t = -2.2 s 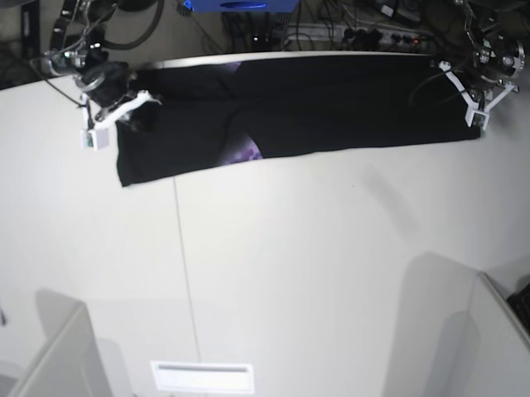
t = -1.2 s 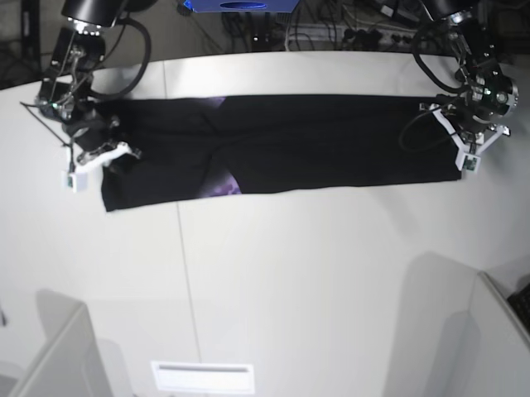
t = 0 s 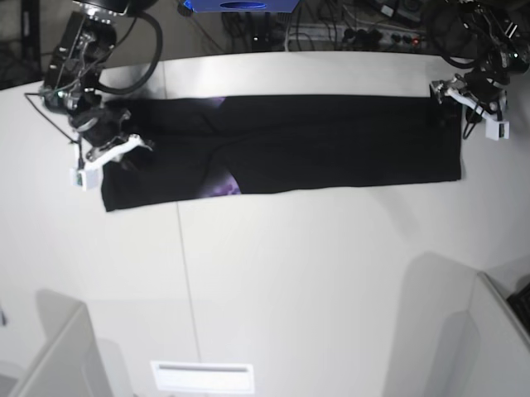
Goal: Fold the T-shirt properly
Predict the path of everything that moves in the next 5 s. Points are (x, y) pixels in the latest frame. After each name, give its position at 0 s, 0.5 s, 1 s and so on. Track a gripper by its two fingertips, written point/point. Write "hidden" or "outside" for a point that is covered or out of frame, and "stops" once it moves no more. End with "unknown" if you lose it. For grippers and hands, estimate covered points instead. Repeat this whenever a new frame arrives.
black T-shirt: (275, 146) (279, 145) (284, 145) (285, 144) (271, 144) (254, 145) (248, 145) (243, 145) stops
robot's left gripper: (465, 123)/(429, 125) (448, 126)/(439, 126) (459, 134)/(456, 134) (452, 142)/(449, 141) (396, 140)/(394, 139) (336, 143)/(333, 142) (302, 137)/(299, 136) (293, 143)/(290, 141) (279, 136)/(276, 134) (277, 138)/(275, 136) (282, 140)/(269, 133)

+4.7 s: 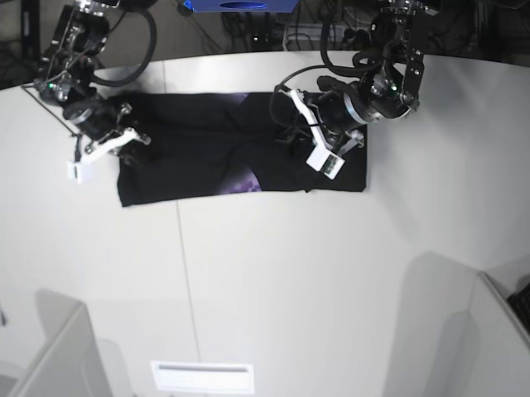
robot's left gripper: (277, 138)/(275, 136) (287, 144)/(264, 129) (275, 141)/(275, 141) (304, 140)/(304, 140) (281, 165)/(281, 165) (291, 192)/(290, 191) (460, 157)/(460, 157) (431, 153)/(430, 153) (425, 140)/(424, 140) (382, 143)/(382, 143) (354, 151)/(354, 151)
robot's right gripper: (139, 169)/(139, 169) (139, 169)/(139, 169) (139, 169)/(139, 169) (139, 170)/(139, 170) (140, 169)/(140, 169) (128, 177)/(128, 177) (124, 179)/(100, 163) (140, 167)/(115, 154) (160, 160)/(136, 151) (152, 156)/(150, 155) (159, 161)/(156, 160)

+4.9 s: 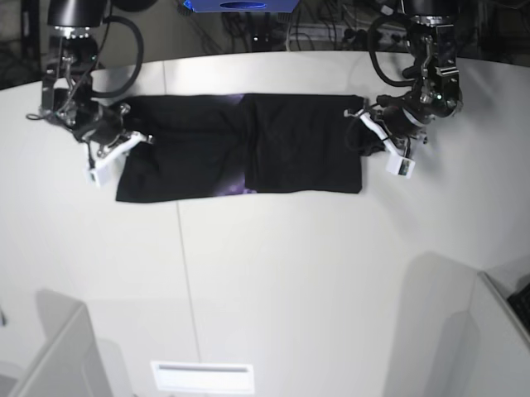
black T-shirt: (241, 146) (259, 149) (271, 149) (283, 149) (295, 147) (299, 145) stops
robot's left gripper: (357, 151)/(357, 151) (356, 150)/(356, 150) (358, 149)/(358, 149) (358, 146)/(358, 146) (358, 145)/(358, 145) (358, 145)/(358, 145) (359, 142)/(359, 142) (373, 142)/(373, 141) (441, 120)/(441, 120) (466, 112)/(466, 112) (462, 118)/(461, 118)
robot's right gripper: (149, 157)/(146, 156) (193, 171)/(190, 170) (234, 166)/(230, 166) (257, 170)/(253, 169) (267, 168)/(264, 168) (293, 159)/(289, 159) (300, 155)/(296, 156) (306, 151)/(302, 152) (324, 154)/(300, 159) (345, 147)/(322, 154) (361, 162)/(346, 170)

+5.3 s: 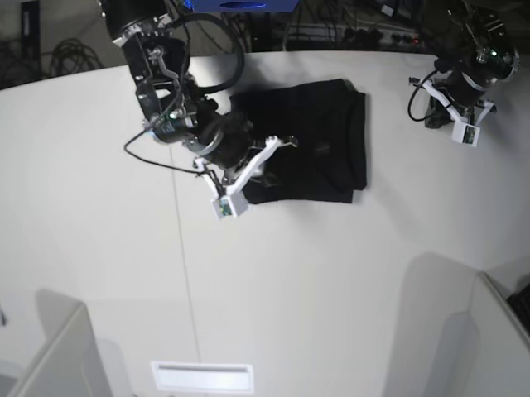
black T-shirt: (299, 143) (299, 143) (299, 143) (299, 143) (301, 142) (300, 131) (280, 128) (285, 143) (282, 147) (275, 141) (273, 141)
robot's left gripper: (426, 126)/(426, 126) (412, 135)/(371, 124) (384, 151)/(345, 142) (358, 158)/(330, 150) (347, 149)/(342, 148) (337, 159)/(334, 156) (300, 170)/(297, 165) (296, 192)/(295, 187) (275, 194)/(275, 188) (264, 182)/(264, 177) (262, 191)/(262, 177)
robot's right gripper: (280, 187)/(279, 187) (225, 173)/(225, 173) (211, 160)/(210, 160) (210, 158)/(209, 158) (170, 158)/(170, 158) (130, 146)/(129, 145) stops

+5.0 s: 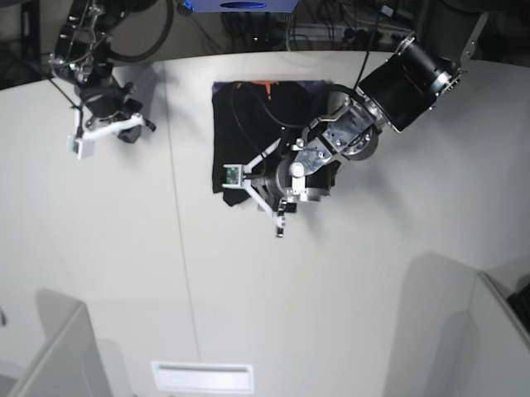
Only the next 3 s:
robot's left gripper: (262, 191)/(262, 177) (255, 258)/(250, 220) (309, 239)/(309, 238) (362, 175)/(362, 174) (361, 80)/(361, 79) (351, 11)/(350, 11) outside
robot's right gripper: (130, 145)/(129, 144) (123, 146)/(123, 145) (91, 126)/(90, 126) (96, 88)/(95, 88) (117, 50)/(116, 50) outside outside

